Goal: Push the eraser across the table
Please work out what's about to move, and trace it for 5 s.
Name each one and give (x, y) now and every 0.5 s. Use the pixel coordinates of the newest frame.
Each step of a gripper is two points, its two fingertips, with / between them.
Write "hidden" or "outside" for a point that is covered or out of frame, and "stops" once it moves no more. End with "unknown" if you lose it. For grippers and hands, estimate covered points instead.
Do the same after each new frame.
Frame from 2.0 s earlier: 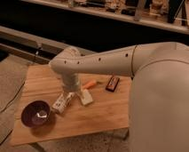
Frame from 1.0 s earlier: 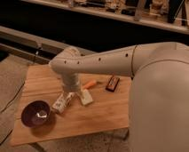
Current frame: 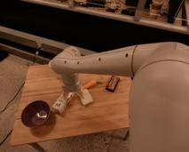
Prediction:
robot's right gripper: (65, 100)/(84, 98) (65, 100)/(84, 98) (65, 100)/(84, 98) (65, 100)/(84, 98) (65, 100)/(84, 98) (68, 99)/(86, 97) (81, 93)/(98, 92) (87, 88)/(104, 89) (92, 88)/(107, 92) (96, 88)/(112, 95) (95, 92)/(110, 97)

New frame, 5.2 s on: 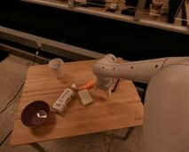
black and orange eraser: (113, 84) (113, 84) (113, 84) hidden hidden (114, 81) (114, 80) (115, 79) (115, 79) (115, 78) hidden
robot's right gripper: (95, 92)/(110, 97) (99, 90)/(114, 95) (102, 91)/(117, 96) (108, 94)/(114, 96) (110, 95)/(111, 95) (111, 92)/(112, 92) (109, 92)/(110, 92) (111, 91)/(112, 91) (112, 86)/(113, 87) (111, 83)/(112, 84) (112, 81)/(113, 81)

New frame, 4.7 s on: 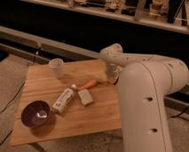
robot's right gripper: (112, 82)/(113, 83) (111, 81)/(113, 81) (112, 80)/(114, 80) (115, 78)/(116, 78) (112, 71)/(113, 71) (107, 75)/(108, 75) (105, 84)/(106, 84) (110, 88)/(112, 88) (112, 86)/(113, 86) (112, 83)/(113, 83) (112, 78)/(113, 78)

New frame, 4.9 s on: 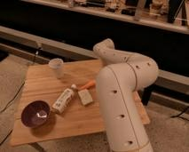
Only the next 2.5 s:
robot's right gripper: (112, 78)/(113, 78) (113, 79)/(114, 79) (116, 78)/(117, 78) (116, 73)/(117, 73) (116, 72)/(119, 72) (106, 67)/(118, 65)

